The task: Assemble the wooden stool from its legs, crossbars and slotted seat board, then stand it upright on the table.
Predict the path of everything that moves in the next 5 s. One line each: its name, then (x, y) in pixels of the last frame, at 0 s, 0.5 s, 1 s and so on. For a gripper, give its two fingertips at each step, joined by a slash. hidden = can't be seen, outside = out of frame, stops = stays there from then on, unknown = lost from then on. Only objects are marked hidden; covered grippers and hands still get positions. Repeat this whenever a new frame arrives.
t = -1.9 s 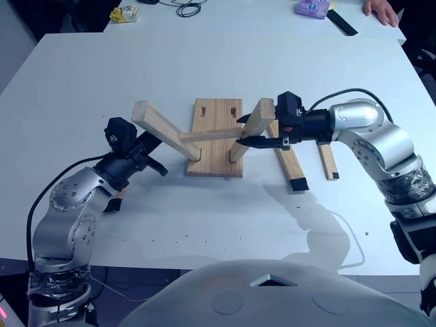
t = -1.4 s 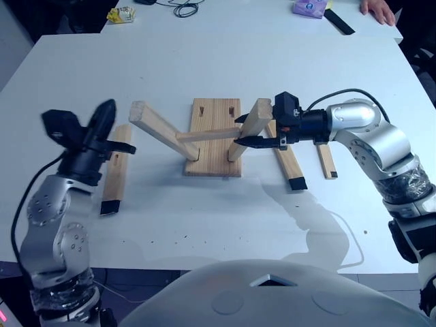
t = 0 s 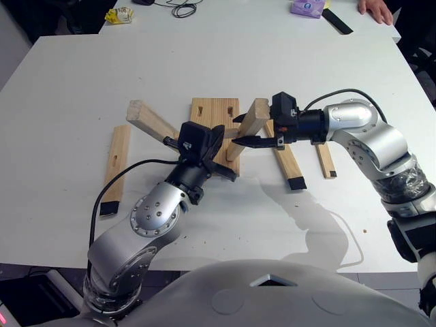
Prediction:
partly assembled wooden stool: (205, 135) (204, 134) (203, 134) (202, 133) (200, 132) (199, 131) (200, 131) (201, 131) (208, 125) stops
left gripper: (221, 125)/(224, 126) (216, 105)/(219, 107) (209, 117)/(212, 118) (208, 124)/(212, 125) (210, 121)/(213, 122) (188, 117)/(191, 118) (71, 105)/(76, 106) (71, 132)/(74, 132) (148, 117)/(151, 118) (140, 109)/(143, 110) (117, 102)/(121, 102)
right gripper: (232, 140)/(232, 121) (230, 140)/(231, 120) (230, 139)/(230, 119) (228, 139)/(229, 119) (225, 138)/(227, 118) (224, 138)/(226, 118) (225, 138)/(226, 118) (226, 138)/(227, 118) (231, 131)/(232, 112) stops

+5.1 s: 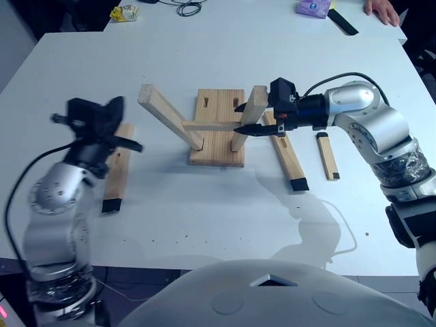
partly assembled wooden stool: (210, 125) (221, 121) (228, 119) (229, 122) (231, 123) stops
left gripper: (120, 97)/(123, 97) (168, 104)/(171, 106) (181, 80)/(185, 82) (135, 82)/(138, 83) (103, 83)/(107, 84) (177, 41)/(182, 42) (210, 6)/(216, 6) outside (198, 52)/(202, 53) outside (157, 144)/(161, 144)
right gripper: (234, 130)/(234, 111) (244, 126)/(245, 107) (255, 152)/(258, 131) (277, 125)/(289, 101) (296, 36)/(323, 27) (254, 29)/(287, 15) (237, 28)/(272, 10) outside (236, 44)/(270, 18) outside (261, 128)/(271, 109)

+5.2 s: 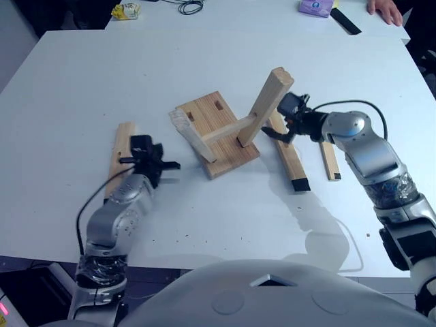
partly assembled wooden stool: (229, 125) (227, 125) (218, 127) (195, 134) (197, 130) (199, 127) (202, 123) (201, 124) (200, 125) (203, 128) (207, 128)
left gripper: (157, 144)/(161, 144) (180, 151)/(183, 151) (182, 141)/(185, 142) (183, 136)/(184, 138) (186, 142)/(188, 144) (189, 148)/(192, 150) (193, 154)/(196, 156) (160, 134)/(162, 135) (127, 113)/(129, 114) (165, 143)/(167, 145) (194, 163)/(196, 164)
right gripper: (261, 128)/(271, 109) (260, 146)/(269, 127) (245, 148)/(251, 139) (230, 166)/(232, 159) (235, 156)/(238, 148) (240, 145)/(245, 136) (246, 135)/(251, 125) (247, 118)/(251, 109) (247, 101)/(251, 93) (251, 127)/(253, 120) (252, 151)/(252, 144)

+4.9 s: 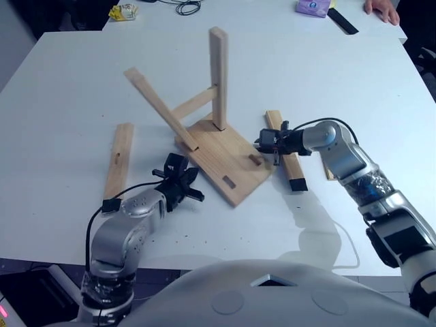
partly assembled wooden stool: (206, 131) (212, 118) (221, 112) (233, 107) (216, 104) (223, 106) stops
left gripper: (196, 168)/(198, 169) (187, 142)/(189, 144) (196, 138)/(198, 140) (200, 129)/(202, 131) (195, 133)/(197, 135) (187, 133)/(190, 135) (155, 124)/(158, 125) (132, 124)/(140, 124) (131, 151)/(151, 149) (130, 146)/(149, 144) (129, 141)/(147, 139)
right gripper: (255, 149)/(254, 142) (243, 160)/(245, 153) (253, 153)/(256, 146) (254, 149)/(257, 143) (250, 139)/(253, 132) (250, 134)/(253, 127) (276, 119)/(283, 113) (311, 115)/(325, 110) (317, 134)/(334, 129) (317, 143)/(334, 138) (317, 151)/(334, 146)

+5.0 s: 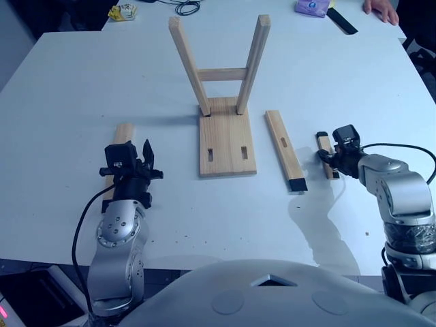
short wooden crossbar with black tape: (328, 156) (326, 155) (321, 153) (322, 74) (328, 7) (261, 34) (242, 52) (233, 62) (227, 67) (216, 71) (158, 114)
left gripper: (129, 141)/(147, 139) (121, 129)/(139, 127) (119, 121)/(137, 119) (114, 83)/(132, 80) (166, 32)/(178, 31) (225, 20)/(232, 17) (234, 31)/(241, 28) (248, 39)/(256, 37) (246, 46)/(252, 47) (235, 54)/(241, 58) (167, 102)/(176, 106)
right gripper: (317, 151)/(334, 146) (317, 158)/(332, 155) (315, 157)/(328, 154) (317, 83)/(327, 81) (326, 7)/(332, 1) (255, 19)/(263, 16) (243, 62)/(252, 53) (238, 80)/(246, 69) (241, 88)/(246, 77) (246, 97)/(244, 86) (254, 91)/(255, 81)

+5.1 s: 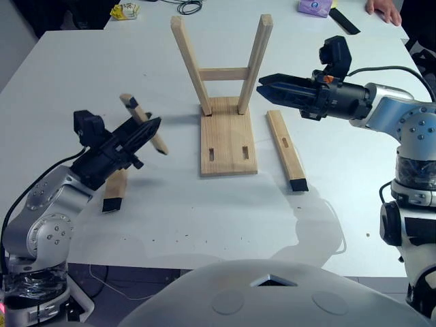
short wooden crossbar with black tape: (144, 124) (138, 135) (131, 145) (129, 149) (142, 126) (103, 39) (132, 50) (164, 68) (170, 86) (156, 117) (130, 159)
slotted wooden leg with black tip: (118, 168) (127, 171) (136, 174) (146, 176) (155, 175) stops
left gripper: (151, 113)/(161, 118) (142, 123)/(153, 128) (134, 134)/(146, 138) (130, 137)/(143, 141) (145, 113)/(155, 117) (109, 18)/(118, 20) (135, 31)/(150, 34) (163, 48)/(178, 51) (167, 65)/(182, 69) (157, 100)/(170, 105) (138, 146)/(149, 153)
right gripper: (256, 89)/(258, 80) (253, 87)/(256, 78) (250, 85)/(253, 76) (247, 83)/(250, 74) (245, 82)/(248, 74) (219, 109)/(227, 95) (194, 107)/(210, 92) (181, 111)/(197, 95) (181, 108)/(198, 93) (201, 102)/(218, 88) (236, 94)/(253, 80)

